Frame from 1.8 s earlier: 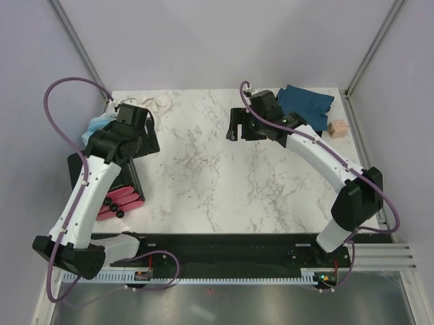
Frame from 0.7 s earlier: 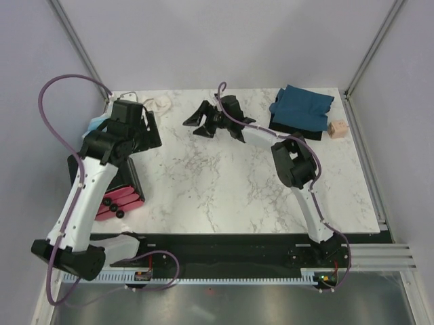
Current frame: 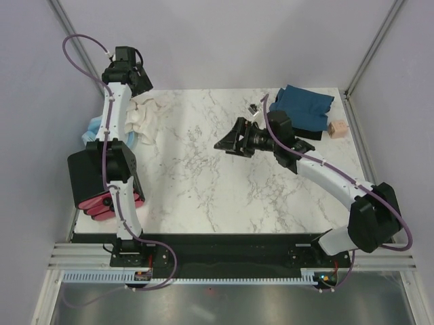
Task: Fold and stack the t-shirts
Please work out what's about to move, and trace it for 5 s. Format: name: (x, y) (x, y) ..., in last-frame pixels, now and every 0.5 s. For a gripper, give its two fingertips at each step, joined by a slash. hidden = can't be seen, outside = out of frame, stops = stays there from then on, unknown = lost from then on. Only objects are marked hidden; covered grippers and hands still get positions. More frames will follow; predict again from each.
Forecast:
cream t-shirt: (144, 116) (144, 116) (144, 116) (145, 117) (158, 113) (196, 122) (208, 184) (220, 199) (237, 201) (243, 200) (243, 200)
robot's left gripper: (130, 98)/(146, 90) (119, 98)/(130, 86) (134, 104)/(144, 91) (138, 101)/(138, 101) (149, 90)/(149, 90) (182, 91)/(182, 91) (201, 163)/(201, 163) (243, 197)/(243, 197) (245, 166)/(257, 170) (141, 152)/(155, 146) (135, 171)/(147, 162)
robot's right gripper: (216, 146)/(226, 150) (227, 161)/(238, 166) (235, 157)/(247, 164) (240, 155)/(252, 162) (245, 162)/(257, 170) (250, 155)/(264, 163) (254, 130)/(267, 137) (254, 129)/(268, 137) (268, 118)/(283, 127) (221, 149)/(236, 151) (174, 159)/(188, 156)

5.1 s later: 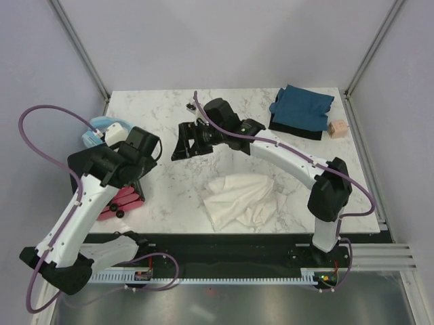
robot's left gripper: (136, 170)/(147, 162) (98, 171)/(105, 160) (75, 186)/(83, 173) (111, 145)/(125, 139) (92, 143)/(110, 134) (76, 191)/(88, 177) (73, 196)/(85, 181) (73, 194)/(84, 180) (67, 195)/(78, 181) (63, 196)/(74, 181) (61, 193)/(71, 177)
robot's right gripper: (173, 158)/(187, 154) (155, 145)/(167, 143) (125, 159)/(134, 159) (156, 169)/(168, 168) (141, 154)/(152, 150) (131, 162)/(140, 160) (128, 167)/(135, 167) (135, 175)/(142, 175) (141, 170)/(147, 173) (138, 165)/(143, 171) (140, 169)/(145, 174)

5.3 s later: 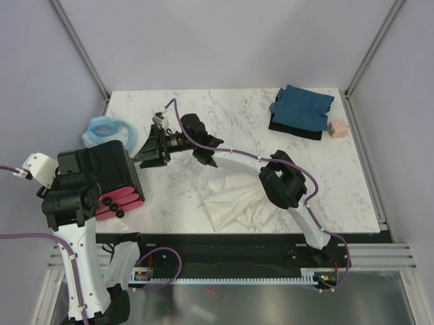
robot's left gripper: (68, 198)/(78, 182) (90, 204)/(98, 189) (91, 205)/(99, 190) (83, 204)/(91, 187) (78, 192)/(84, 177) (86, 110)/(102, 100) (66, 49)/(83, 39) (93, 60)/(110, 58) (118, 91)/(132, 90) (107, 115)/(125, 108) (58, 155)/(73, 140)
robot's right gripper: (134, 162)/(140, 167) (126, 161)/(132, 167) (125, 182)/(132, 185) (142, 197)/(152, 197) (157, 188)/(167, 182) (176, 184)/(187, 179) (178, 188)/(189, 183) (178, 189)/(189, 184) (175, 187)/(184, 183) (171, 185)/(180, 180) (166, 180)/(175, 176)

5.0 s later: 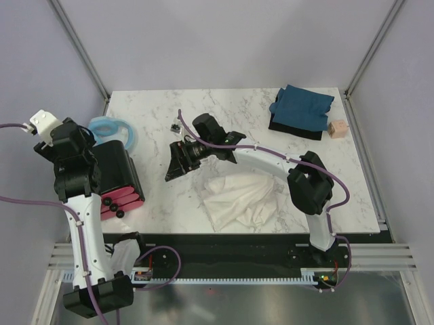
black box with pink drawers: (105, 179) (105, 179) (105, 179) (106, 179) (117, 174) (132, 166) (139, 162) (139, 162) (140, 162) (149, 150) (153, 143)
robot's left gripper: (60, 151)/(76, 136) (50, 196)/(61, 179) (52, 206)/(62, 189) (58, 210)/(66, 193) (75, 197)/(79, 185) (89, 195)/(94, 184) (95, 186)/(102, 174) (95, 185)/(102, 174) (96, 174)/(103, 164) (114, 138)/(122, 130) (131, 121)/(140, 114)
robot's right gripper: (166, 180)/(175, 176) (170, 182)/(179, 179) (172, 182)/(181, 179) (173, 181)/(182, 179) (173, 173)/(182, 171) (175, 173)/(184, 171) (172, 163)/(183, 162) (162, 145)/(171, 144) (157, 156)/(165, 157) (164, 153)/(173, 155) (164, 149)/(173, 152)

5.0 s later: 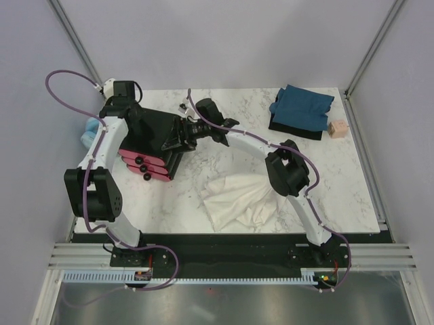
black box with pink drawers: (153, 144) (149, 138) (148, 137) (152, 139) (158, 137) (160, 131) (162, 125) (162, 124) (163, 122) (163, 122) (160, 120)
robot's left gripper: (130, 121)/(139, 115) (130, 122)/(142, 114) (105, 141)/(118, 131) (110, 156)/(121, 145) (119, 169)/(130, 159) (120, 155)/(131, 147) (121, 137)/(131, 129) (124, 127)/(134, 119) (139, 149)/(150, 141) (144, 162)/(155, 155) (145, 163)/(156, 156)
robot's right gripper: (164, 149)/(173, 153) (162, 140)/(171, 144) (167, 136)/(176, 140) (178, 136)/(187, 140) (178, 131)/(186, 135) (178, 123)/(186, 128) (181, 115)/(189, 121) (191, 116)/(199, 122) (198, 136)/(208, 137) (189, 151)/(200, 150) (175, 140)/(185, 140)

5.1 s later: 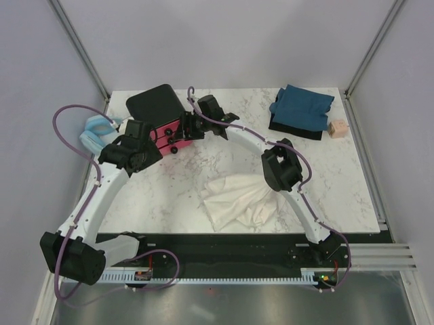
black box with pink drawers: (160, 120) (153, 117) (151, 115) (149, 112) (148, 109) stops
robot's left gripper: (146, 163)/(157, 156) (151, 158)/(163, 152) (152, 158)/(163, 153) (149, 158)/(160, 152) (147, 160)/(158, 154) (146, 161)/(158, 155) (147, 165)/(158, 159) (145, 170)/(156, 164) (144, 171)/(155, 164) (145, 172)/(156, 165) (159, 175)/(170, 169)
robot's right gripper: (174, 140)/(184, 140) (169, 136)/(179, 138) (166, 134)/(173, 139) (167, 133)/(173, 140) (168, 127)/(174, 134) (170, 126)/(176, 133) (171, 108)/(177, 113) (163, 120)/(169, 125) (157, 130)/(164, 135) (169, 146)/(177, 150) (222, 125)/(238, 124)

